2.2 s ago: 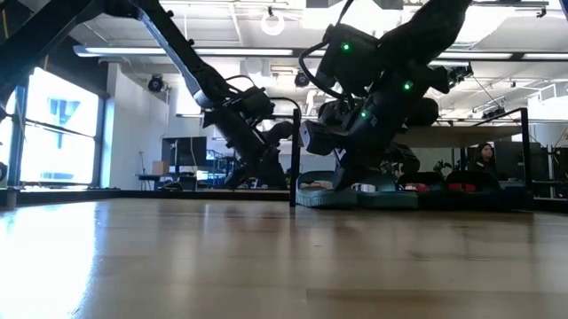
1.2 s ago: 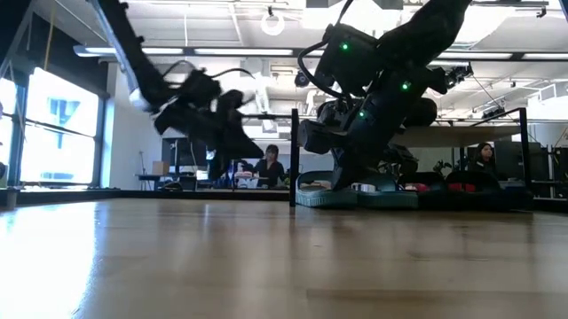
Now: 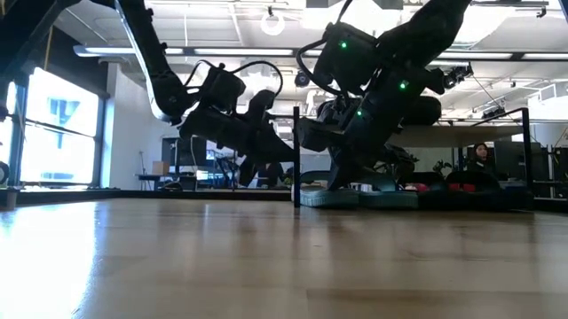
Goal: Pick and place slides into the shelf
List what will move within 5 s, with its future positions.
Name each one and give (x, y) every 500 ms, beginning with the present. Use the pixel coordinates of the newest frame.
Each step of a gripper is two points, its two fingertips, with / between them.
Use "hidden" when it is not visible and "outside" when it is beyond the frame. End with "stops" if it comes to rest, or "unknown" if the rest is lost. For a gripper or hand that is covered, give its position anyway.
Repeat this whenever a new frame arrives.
robot's left gripper: (301, 157)/(301, 157) (300, 160)/(300, 160) (286, 166)/(286, 166) (286, 166)/(286, 166) (286, 163)/(286, 163) (260, 128)/(260, 128) (258, 11)/(258, 11) outside outside outside outside
robot's right gripper: (330, 192)/(330, 192) (329, 193)/(329, 193) (331, 194)/(331, 194) (342, 218)/(342, 218) (461, 232)/(461, 232) (465, 219)/(465, 219) (325, 16)/(325, 16) outside outside outside outside

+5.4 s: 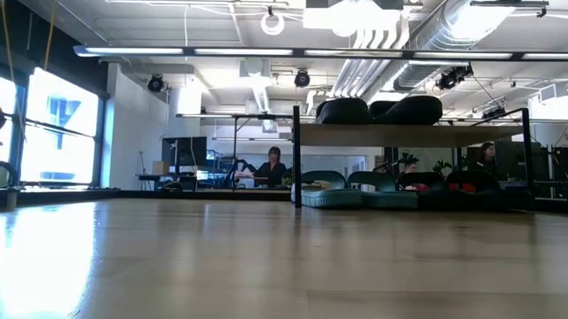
robot's left gripper: outside outside outside outside outside (140, 3)/(140, 3) (147, 25)/(147, 25) (151, 47)/(151, 47) (153, 75)/(153, 75) (155, 83)/(155, 83) (155, 83)/(155, 83)
robot's right gripper: outside outside outside outside outside outside outside outside (451, 45)/(451, 45) (444, 81)/(444, 81) (442, 84)/(442, 84)

